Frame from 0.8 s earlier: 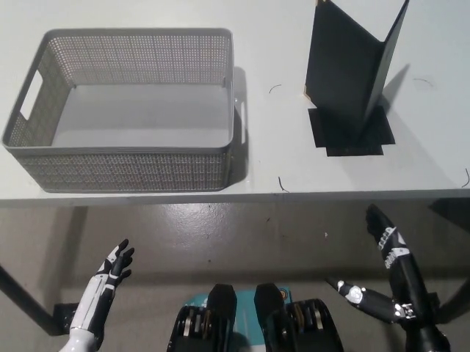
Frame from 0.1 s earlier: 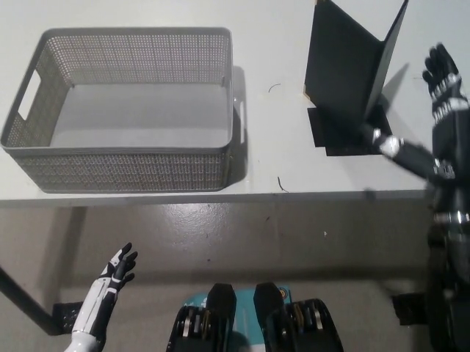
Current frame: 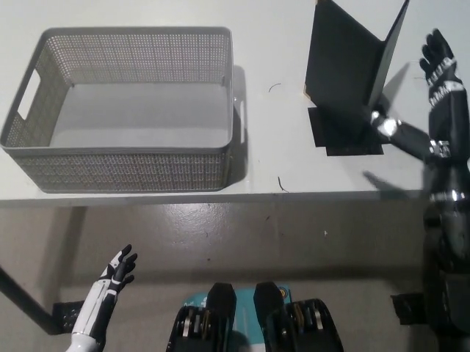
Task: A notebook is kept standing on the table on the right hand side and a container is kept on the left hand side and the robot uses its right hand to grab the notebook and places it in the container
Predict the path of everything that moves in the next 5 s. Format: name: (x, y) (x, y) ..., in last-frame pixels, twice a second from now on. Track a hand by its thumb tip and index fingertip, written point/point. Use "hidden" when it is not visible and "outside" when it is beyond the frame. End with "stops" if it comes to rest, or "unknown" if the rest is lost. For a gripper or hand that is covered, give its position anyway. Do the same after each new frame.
black notebook with gold corners: (351, 65) (347, 63) (351, 59) (358, 48) (304, 9) (183, 20) (160, 59) (182, 78) (177, 105) (166, 122) (166, 122)
left robot hand: (123, 261)/(129, 246) (124, 268)/(130, 252) (127, 273)/(133, 257) (127, 275)/(134, 259) (127, 276)/(134, 259) (128, 276)/(136, 259) (129, 276)/(137, 259) (133, 277)/(140, 259) (134, 279)/(142, 262) stops
right robot hand: (366, 110)/(436, 30) (331, 93)/(392, 40) (336, 73)/(384, 54) (352, 40)/(394, 40) outside (147, 0)/(195, 0) (139, 33)/(180, 3) outside outside outside (369, 239)/(439, 150)

